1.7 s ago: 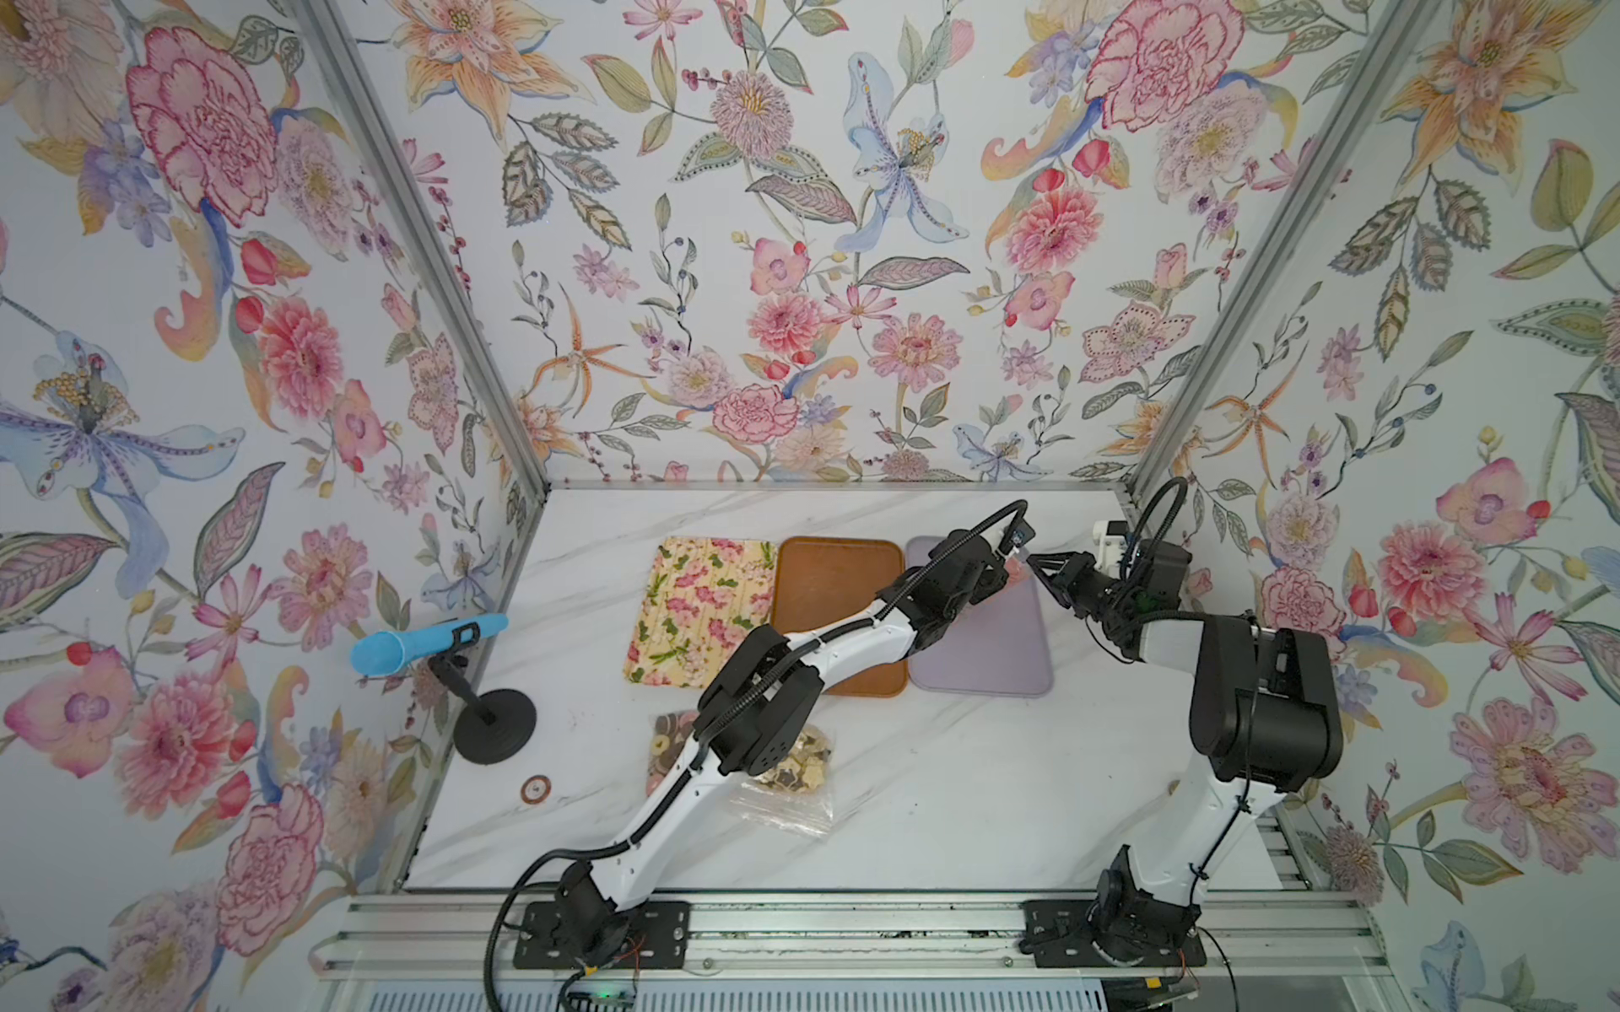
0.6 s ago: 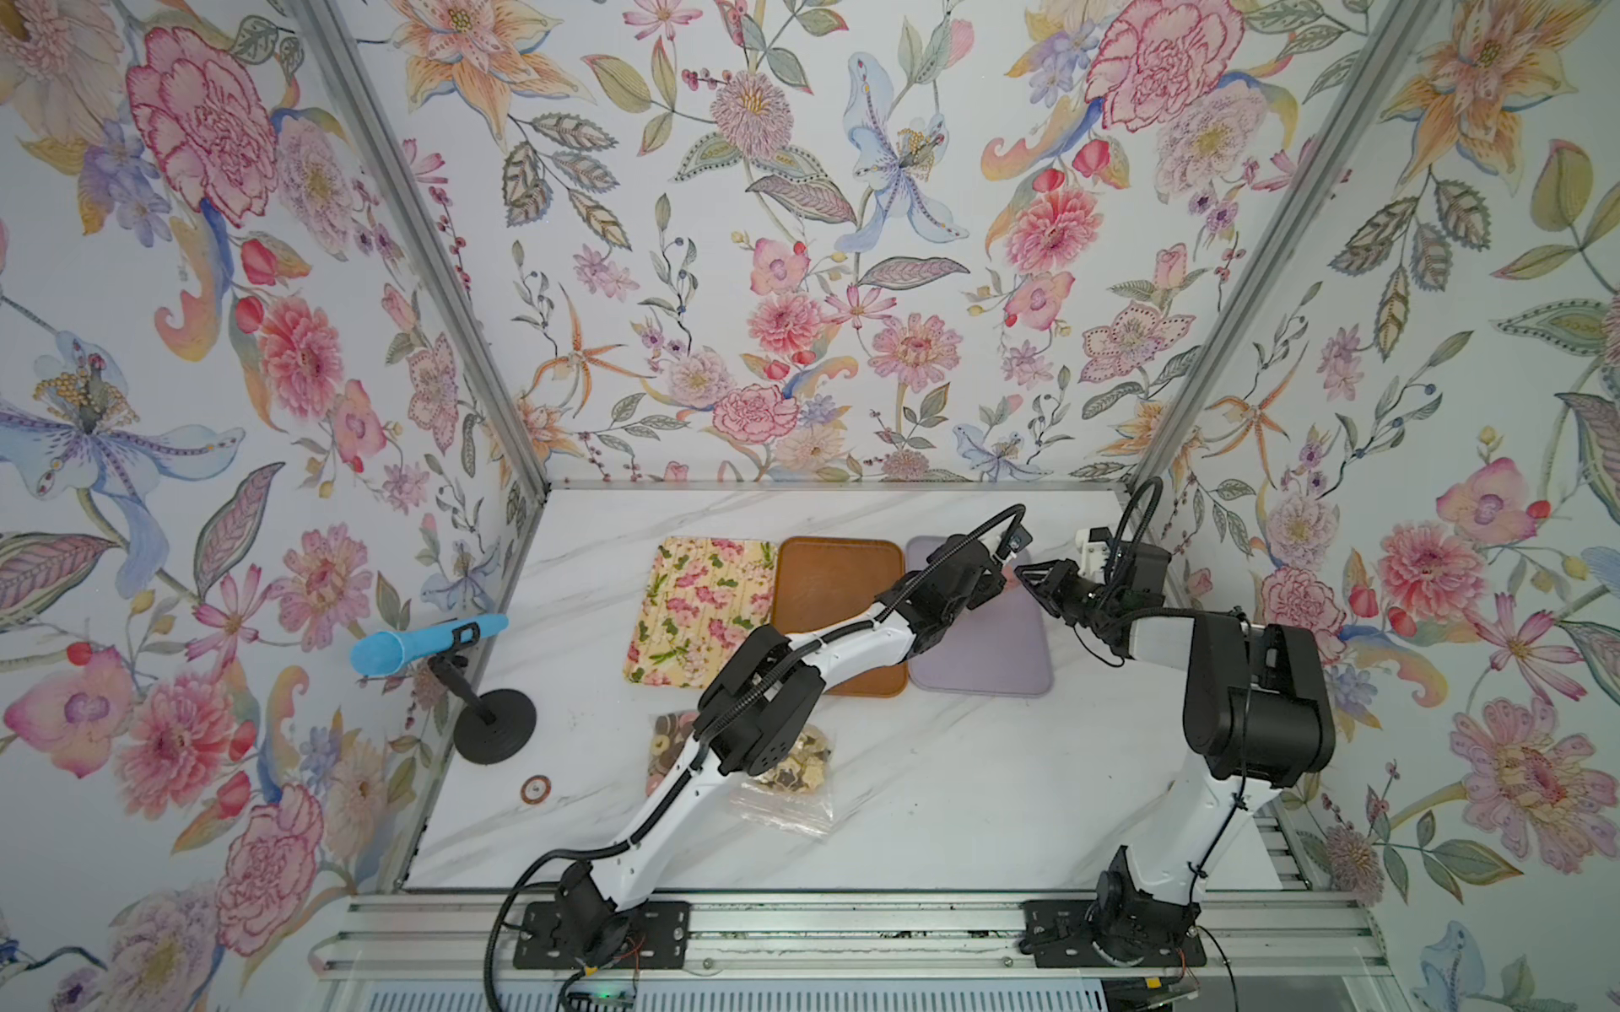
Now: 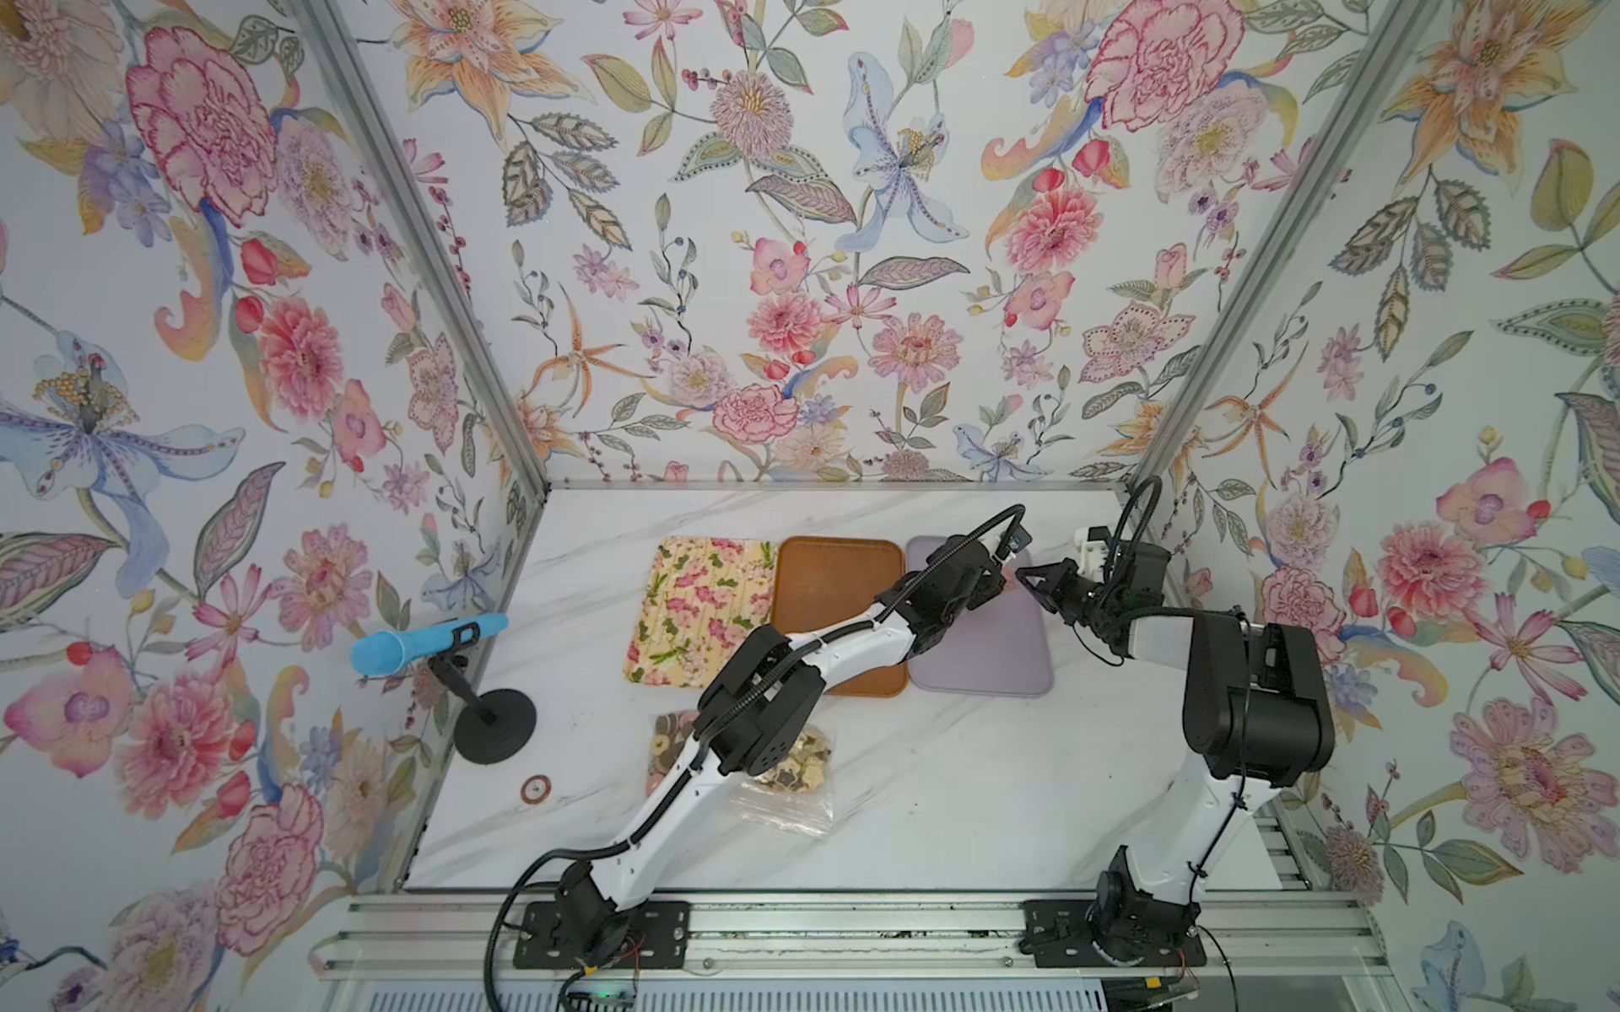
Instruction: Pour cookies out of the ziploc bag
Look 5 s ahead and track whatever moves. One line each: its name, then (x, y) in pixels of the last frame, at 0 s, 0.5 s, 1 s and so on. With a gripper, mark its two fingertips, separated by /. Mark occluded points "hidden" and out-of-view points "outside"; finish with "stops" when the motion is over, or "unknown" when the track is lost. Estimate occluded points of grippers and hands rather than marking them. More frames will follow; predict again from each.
pile of pink round cookies: (997, 582) (997, 583) (994, 593) (991, 596) (990, 602) (988, 606) (987, 609) (987, 617) (989, 630) (989, 647) (981, 645)
robot's right gripper: (1017, 573)/(1017, 573) (1022, 557)/(1022, 557) (1029, 542)/(1029, 542) (1030, 540)/(1030, 540) (1032, 543)/(1032, 543) (1030, 552)/(1030, 552) (1028, 552)/(1028, 552) (1028, 552)/(1028, 552) (1025, 543)/(1025, 543) (1020, 540)/(1020, 540) (1021, 547)/(1029, 555)

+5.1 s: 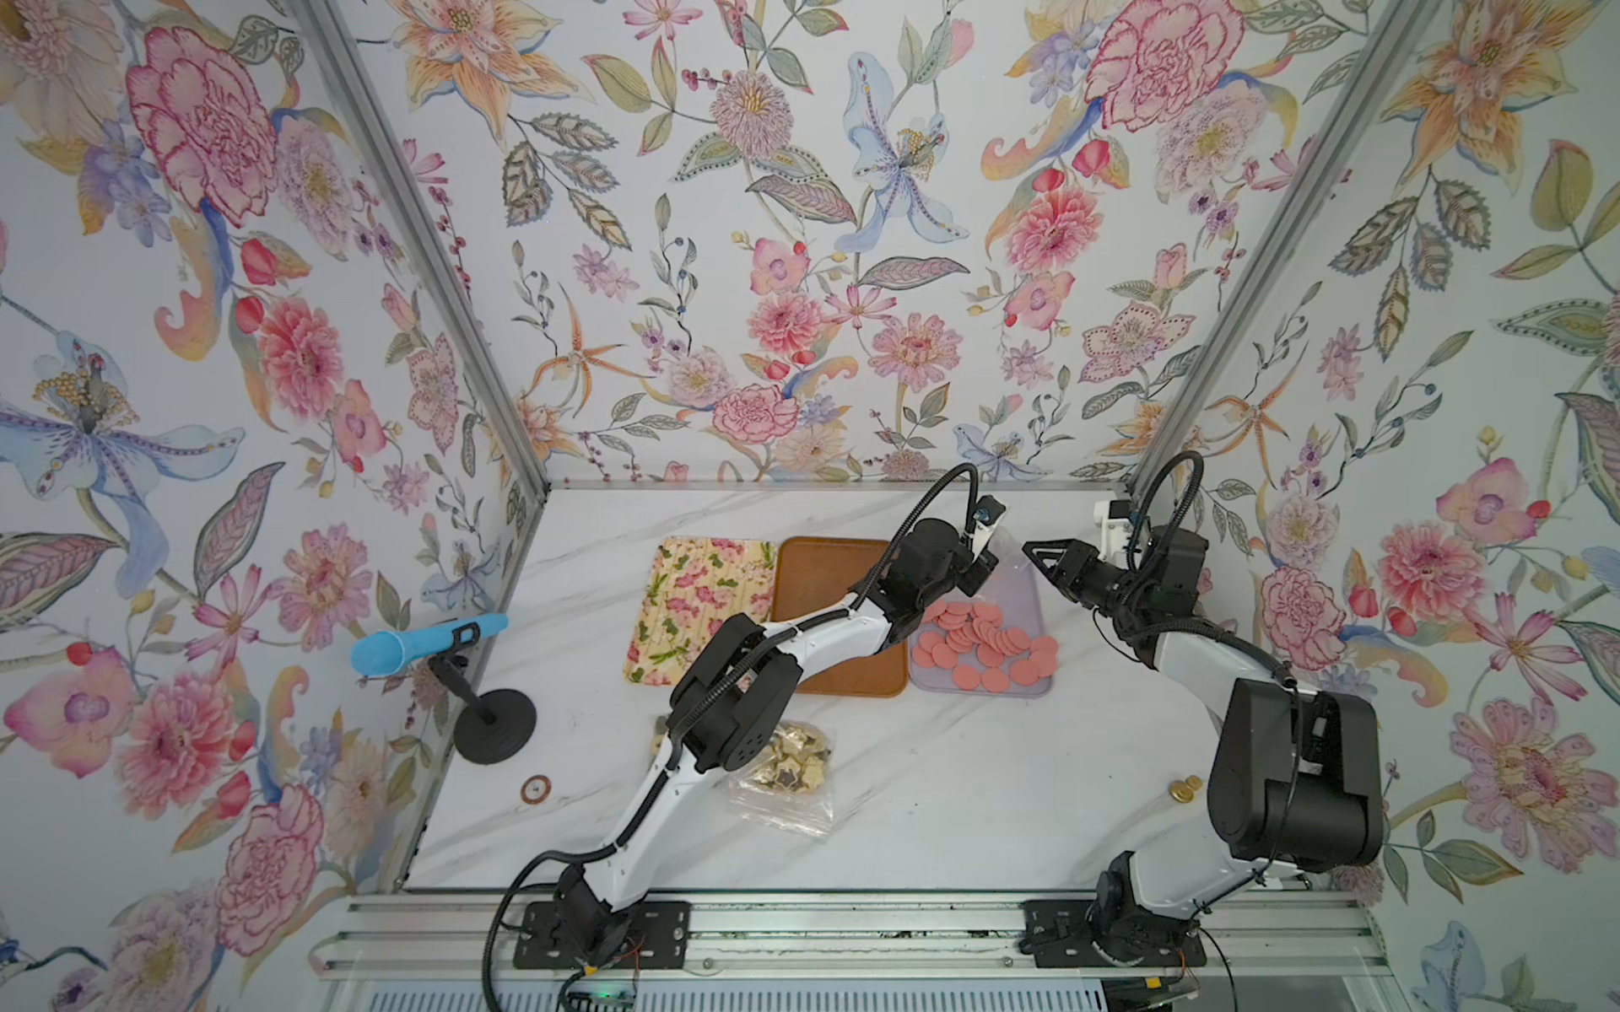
clear ziploc bag for pink cookies: (997, 582) (995, 584) (983, 644) (1001, 780) (991, 827) (985, 818) (956, 775) (945, 762) (947, 757) (967, 766) (989, 776)
robot's left gripper: (992, 529)/(992, 529) (983, 540)/(983, 540) (961, 607)/(961, 607) (977, 739)/(977, 739) (964, 770)/(964, 770) (935, 765)/(935, 765) (898, 734)/(899, 734) (886, 754)/(906, 754) (839, 740)/(865, 741) (775, 767)/(802, 766) (751, 809)/(781, 806)
robot's right gripper: (1025, 547)/(1034, 556) (1035, 620)/(1053, 637) (1035, 632)/(1063, 648) (1038, 648)/(1069, 665) (1033, 656)/(1065, 673) (1017, 683)/(1047, 696) (960, 714)/(983, 721) (925, 740)/(950, 751) (921, 748)/(955, 763) (938, 749)/(983, 768) (974, 771)/(1032, 795)

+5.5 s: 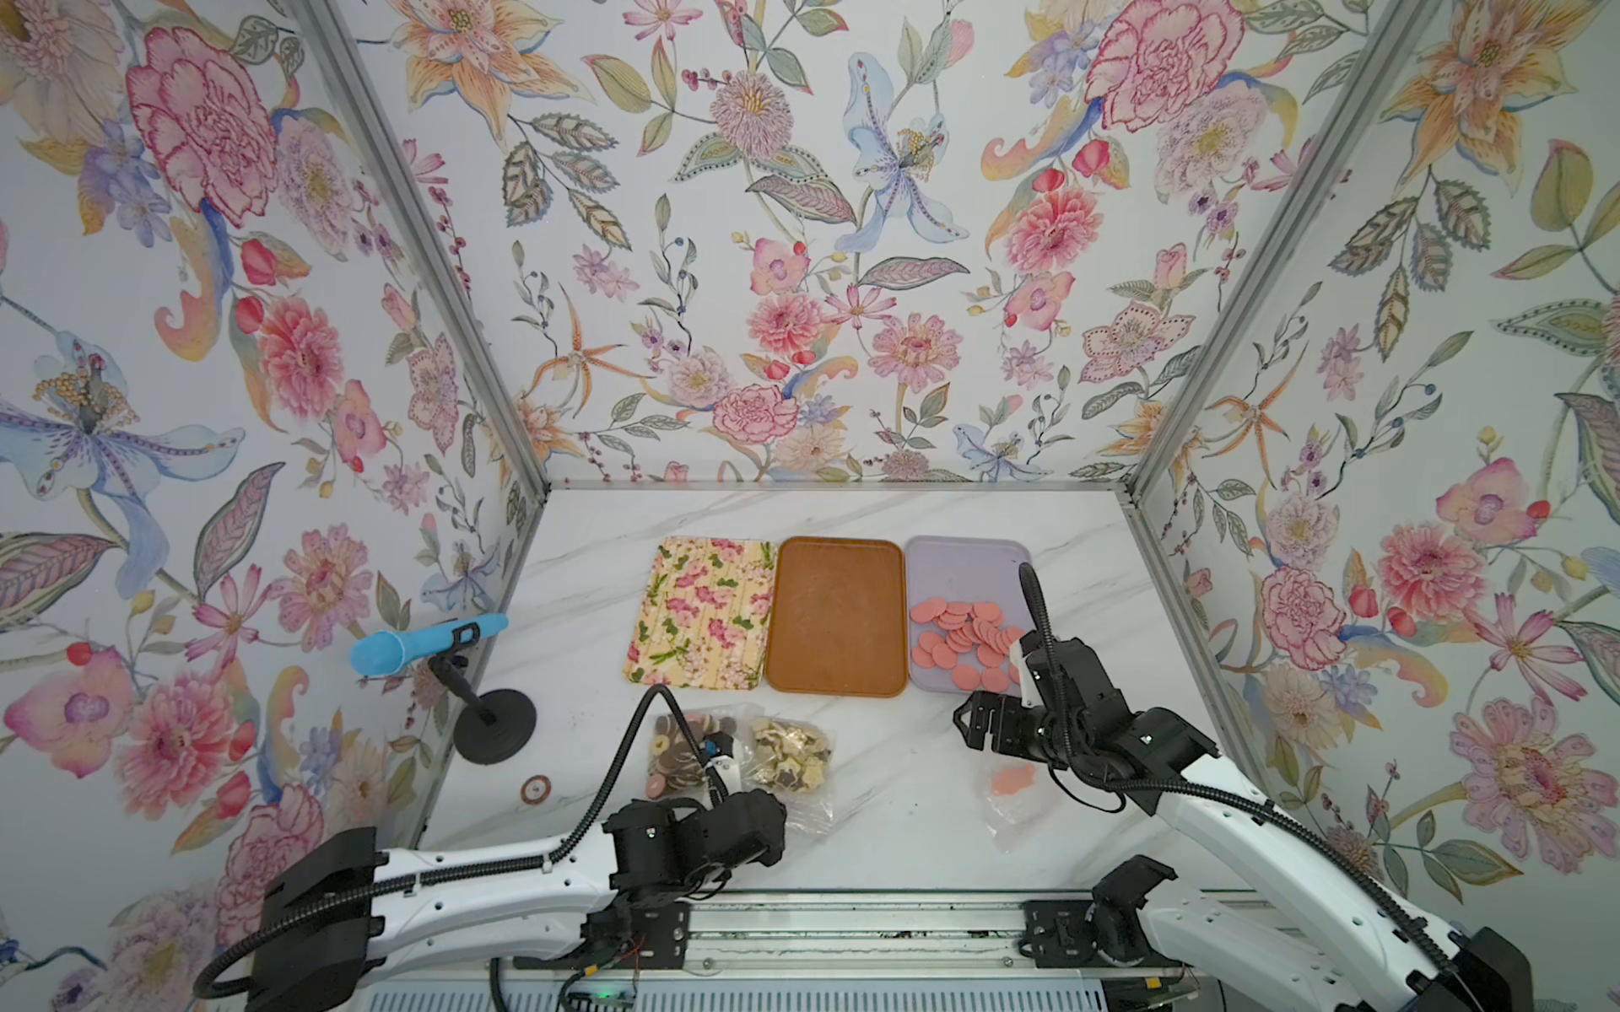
ziploc bag of pale yellow cookies: (787, 772) (787, 772) (787, 771) (787, 768) (791, 763) (809, 759) (831, 751) (843, 739) (865, 752) (876, 763) (876, 762)
robot's left gripper: (748, 819)/(784, 812) (743, 832)/(778, 822) (748, 811)/(774, 799) (766, 798)/(779, 793) (778, 777)/(778, 777) (806, 727)/(806, 727) (840, 723)/(840, 723) (844, 709)/(844, 709) (887, 721)/(887, 721) (850, 734)/(850, 734) (867, 721)/(867, 721)
robot's right gripper: (954, 717)/(1013, 729) (855, 711)/(905, 704) (798, 714)/(841, 703) (782, 716)/(821, 705) (793, 718)/(830, 706) (843, 692)/(880, 680) (891, 694)/(930, 680) (880, 721)/(914, 702) (914, 694)/(953, 678) (903, 725)/(932, 705) (879, 748)/(904, 718)

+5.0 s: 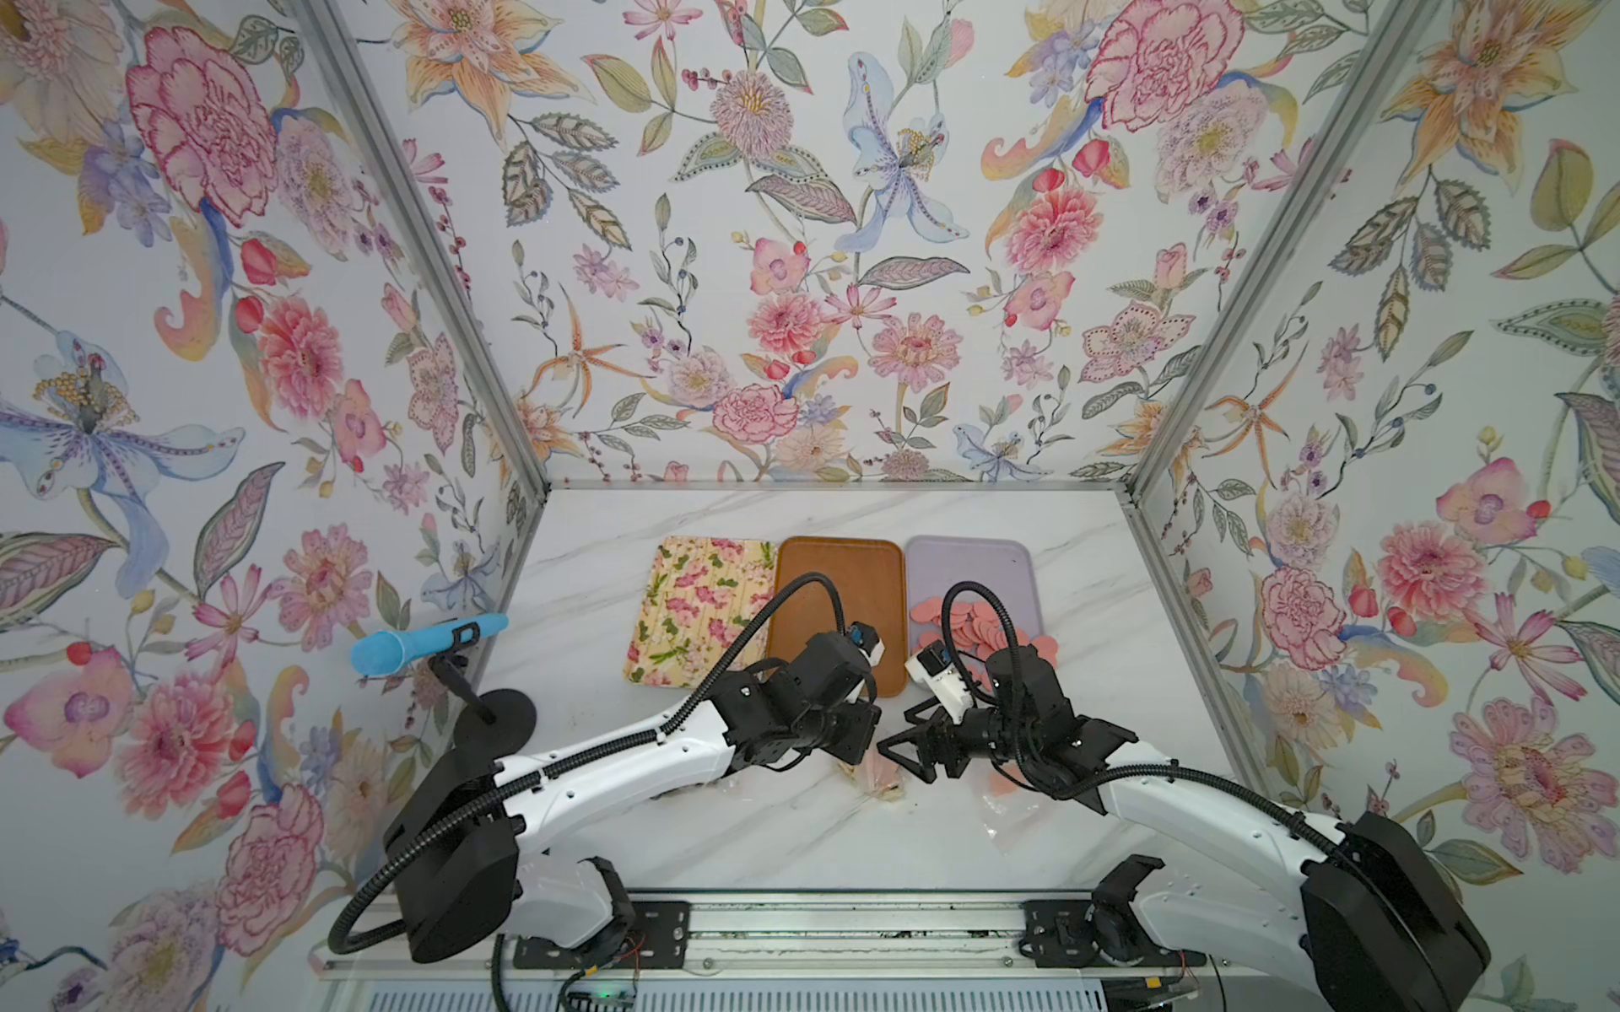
ziploc bag of pale yellow cookies: (876, 762) (874, 759) (872, 756) (869, 750) (862, 736) (866, 744) (869, 746) (861, 746) (858, 744) (858, 744) (842, 743)
robot's left gripper: (867, 721)/(867, 721) (870, 718)/(870, 718) (866, 716)/(866, 716) (845, 702)/(871, 716) (818, 721)/(842, 738) (848, 710)/(875, 737) (866, 721)/(874, 730) (859, 725)/(859, 725) (843, 731)/(843, 731) stops
robot's right gripper: (879, 748)/(904, 718) (869, 750)/(885, 726) (874, 740)/(878, 733) (877, 734)/(877, 733) (880, 724)/(881, 724) (876, 727)/(876, 726) (875, 725)/(875, 725) (882, 724)/(882, 724) (896, 728)/(896, 728) (913, 716)/(918, 712) (910, 699)/(923, 688)

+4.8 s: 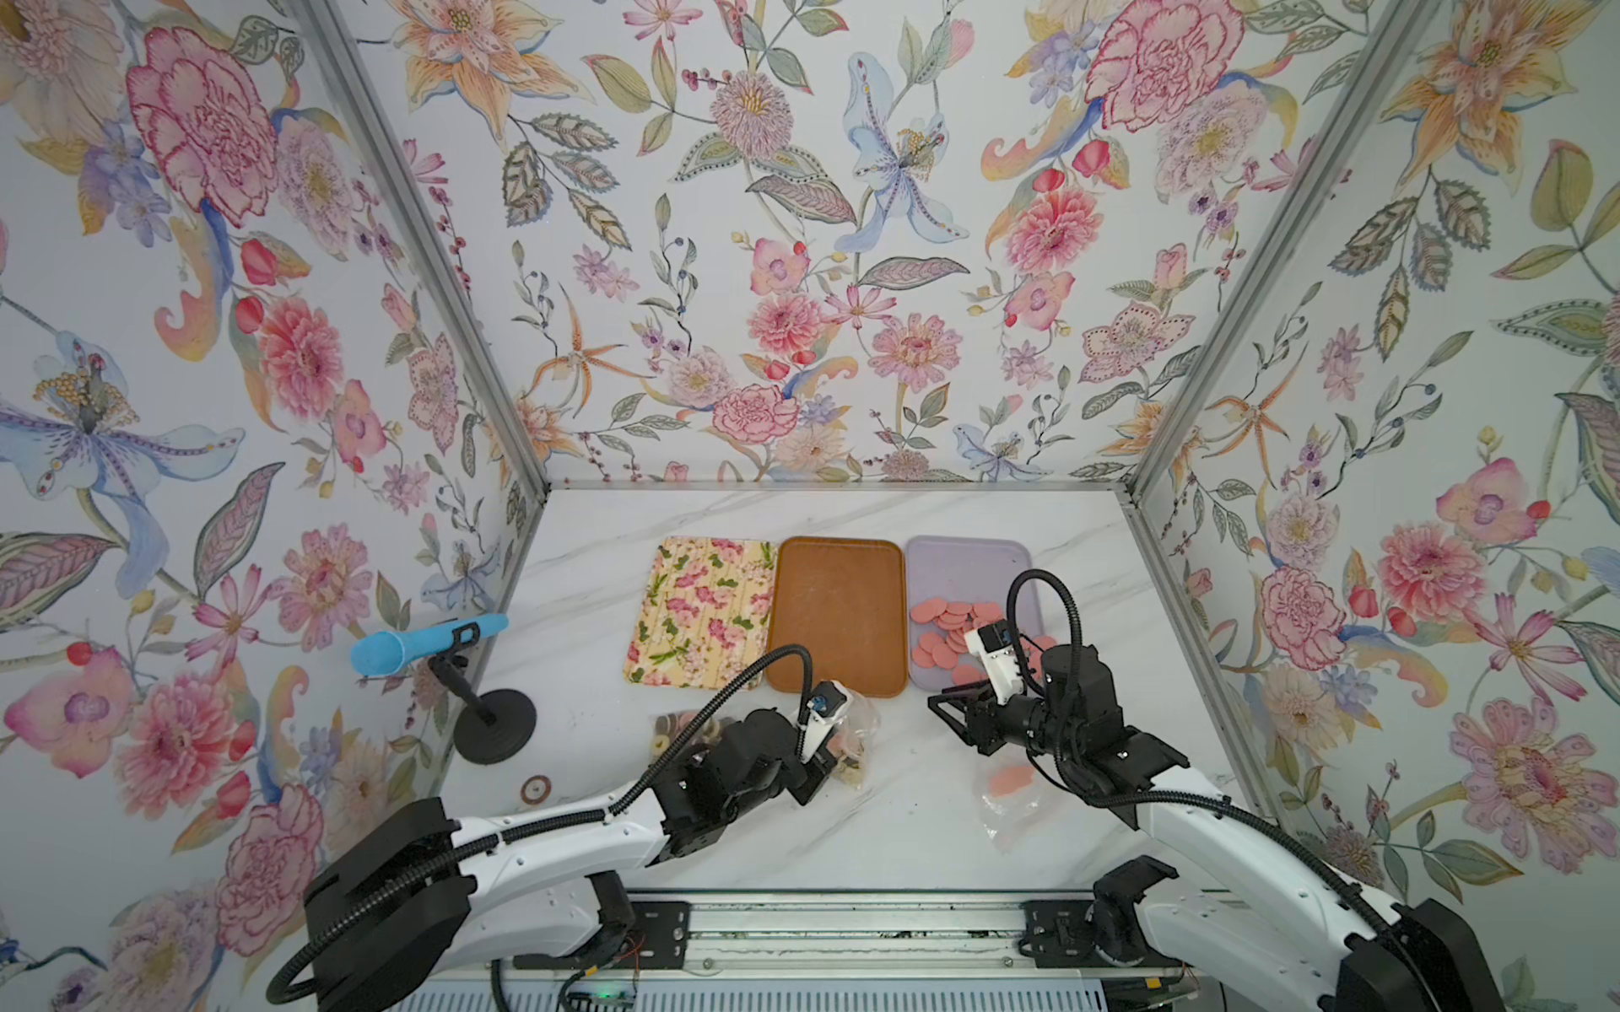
robot's left gripper: (836, 727)/(836, 727) (839, 726)/(839, 726) (840, 726)/(840, 726) (832, 722)/(832, 722) (821, 710)/(840, 728) (810, 739)/(833, 756) (809, 755)/(829, 764) (820, 759)/(838, 759) (832, 752)/(845, 752) (832, 747)/(845, 746) (847, 744)/(847, 744)
robot's right gripper: (928, 702)/(941, 695) (861, 743)/(870, 727) (840, 736)/(855, 721) (830, 721)/(838, 714) (840, 710)/(840, 710) (882, 709)/(882, 709) (905, 715)/(905, 715) stops

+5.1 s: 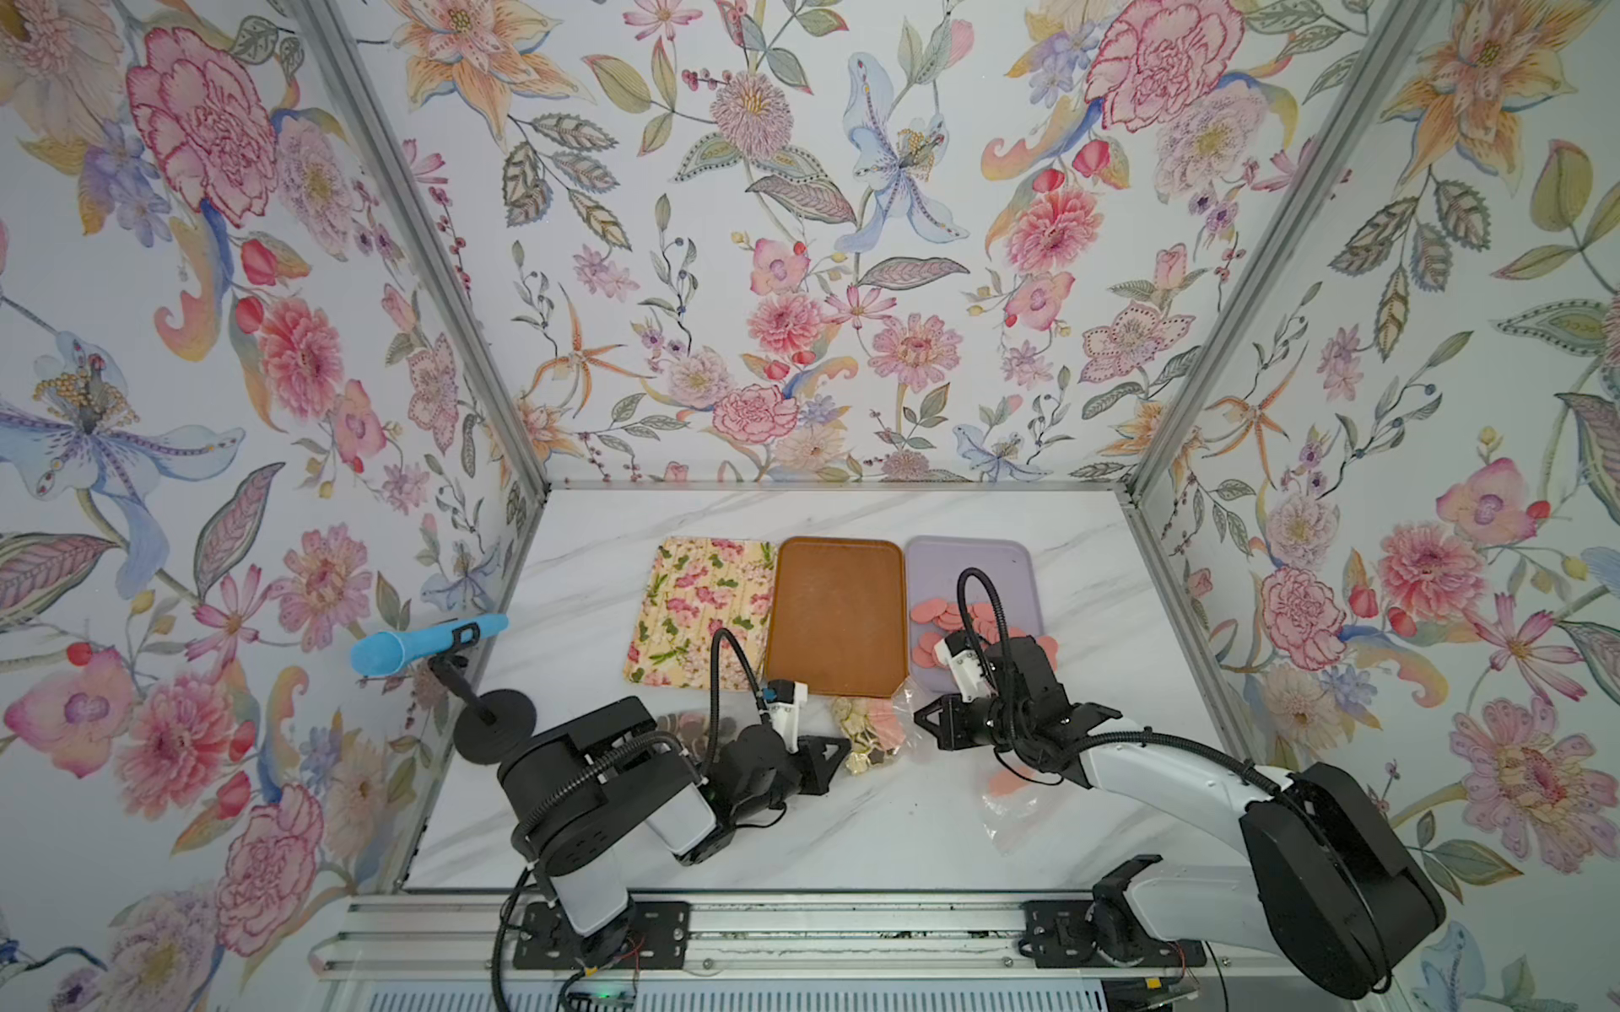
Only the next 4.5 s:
ziploc bag of pale yellow cookies: (868, 731) (856, 686) (845, 640) (833, 595) (835, 592) (837, 590) (844, 585) (852, 586) (851, 601) (845, 613)
robot's left gripper: (848, 743)/(848, 743) (835, 710)/(835, 710) (809, 637)/(809, 637) (815, 593)/(815, 593) (816, 583)/(816, 583) (817, 565)/(817, 565) (833, 557)/(833, 557) (835, 565)/(835, 565) (819, 607)/(819, 607) (811, 619)/(811, 619)
robot's right gripper: (916, 718)/(916, 718) (901, 685)/(902, 685) (847, 610)/(847, 610) (841, 575)/(842, 575) (845, 572)/(853, 573) (853, 573)/(863, 575) (850, 574)/(861, 576) (855, 575)/(856, 575) (855, 582)/(863, 584) (846, 592)/(855, 593)

